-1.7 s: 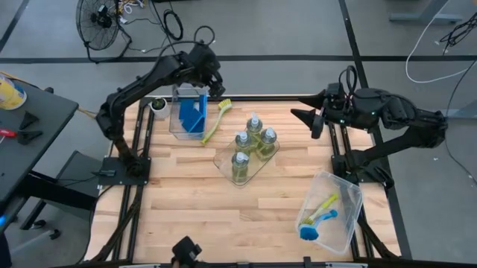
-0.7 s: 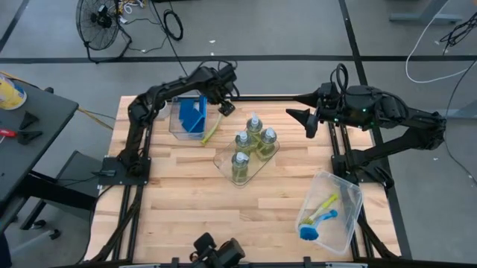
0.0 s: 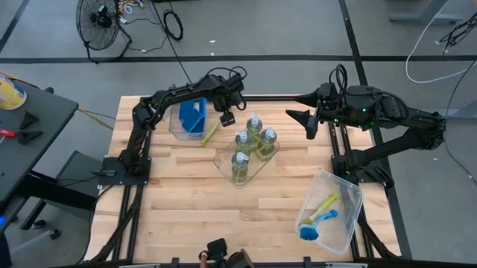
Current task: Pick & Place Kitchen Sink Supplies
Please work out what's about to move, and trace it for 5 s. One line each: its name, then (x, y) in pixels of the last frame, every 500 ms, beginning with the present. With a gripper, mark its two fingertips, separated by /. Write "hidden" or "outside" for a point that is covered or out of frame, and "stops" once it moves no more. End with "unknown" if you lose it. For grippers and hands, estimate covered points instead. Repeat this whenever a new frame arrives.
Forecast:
robot's left gripper: (225, 107)/(229, 118) (221, 106)/(230, 114) (220, 104)/(230, 112) (218, 105)/(228, 112) (218, 108)/(228, 115) (220, 112)/(229, 117) (219, 113)/(227, 118) (218, 114)/(227, 119) (224, 105)/(232, 111) (227, 98)/(234, 105) (220, 103)/(227, 110)

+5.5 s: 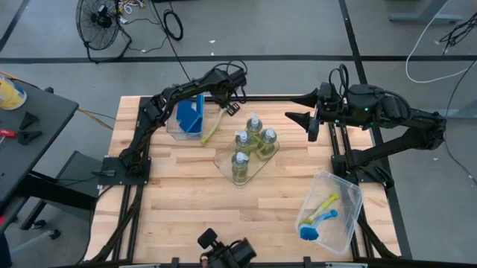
green and white dish brush: (217, 121) (217, 121) (217, 121) (218, 122) (222, 124) stops
robot's left gripper: (221, 102)/(222, 103) (221, 98)/(221, 98) (221, 101)/(221, 101) (222, 103)/(222, 103) (227, 108)/(227, 108) (231, 110)/(231, 110) (228, 104)/(229, 105) (228, 106)/(233, 113) (227, 107)/(234, 116) (225, 113)/(234, 123) (226, 111)/(236, 121)

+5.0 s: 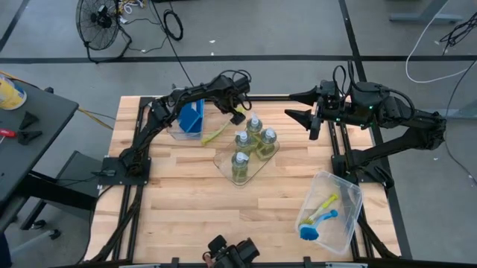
robot's left gripper: (226, 111)/(236, 121) (228, 116)/(238, 124) (228, 120)/(234, 125) (226, 121)/(229, 124) (227, 122)/(227, 122) (226, 122)/(226, 123) (223, 121)/(226, 124) (222, 115)/(228, 122) (218, 118)/(223, 125) (225, 108)/(231, 115) (229, 111)/(235, 117)

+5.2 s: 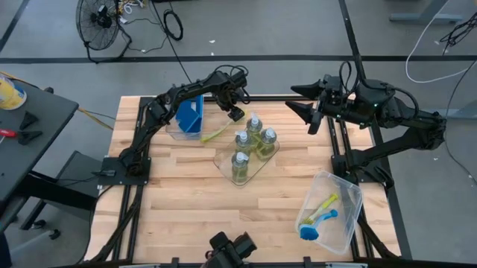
green and white dish brush: (225, 125) (226, 124) (228, 124) (229, 124) (228, 124) (227, 122) (230, 110) (233, 94) (240, 74) (247, 57) (261, 66)
robot's left gripper: (229, 111)/(235, 118) (232, 118)/(238, 124) (234, 119)/(240, 125) (235, 121)/(236, 122) (232, 121)/(234, 123) (232, 114)/(234, 115) (235, 105)/(237, 106) (235, 87)/(237, 88) (244, 66)/(246, 67) (248, 45)/(248, 47) (263, 59)/(263, 62)

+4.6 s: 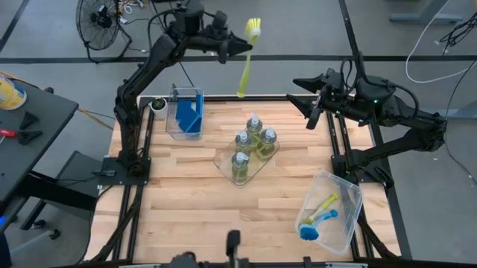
green and white dish brush: (249, 54) (264, 69) (267, 74) (271, 79) (273, 82) (274, 84) (272, 83) (278, 87) (285, 100) (288, 124) (294, 156)
robot's left gripper: (251, 45)/(251, 47) (266, 63)/(265, 66) (276, 78)/(275, 81) (275, 75)/(274, 78) (276, 75)/(275, 79) (276, 75)/(275, 79) (276, 71)/(274, 80) (254, 55)/(253, 65) (222, 67)/(225, 77) (217, 76)/(219, 86) (218, 75)/(219, 86)
robot's right gripper: (286, 95)/(293, 81) (285, 96)/(293, 84) (264, 101)/(269, 88) (261, 102)/(266, 90) (263, 99)/(265, 92) (264, 96)/(265, 93) (264, 98)/(265, 95) (270, 95)/(271, 92) (284, 106)/(285, 104) (287, 127)/(288, 125) (297, 162)/(296, 160)

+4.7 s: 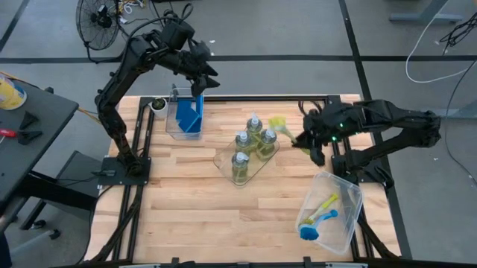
green and white dish brush: (289, 134) (297, 170) (307, 206) (315, 217) stops
robot's left gripper: (217, 75)/(219, 86) (218, 76)/(220, 86) (225, 78)/(226, 89) (226, 78)/(228, 89) (227, 77)/(228, 88) (228, 75)/(229, 86) (229, 77)/(230, 88) (230, 76)/(233, 86) (232, 78)/(234, 82) (233, 80)/(233, 81) (232, 78)/(233, 79)
robot's right gripper: (292, 144)/(292, 142) (303, 177)/(302, 175) (315, 210)/(314, 207) (324, 222)/(323, 219) (327, 224)/(322, 213) (325, 219)/(320, 207) (307, 195)/(306, 190) (298, 169)/(298, 169) (295, 152)/(295, 152) stops

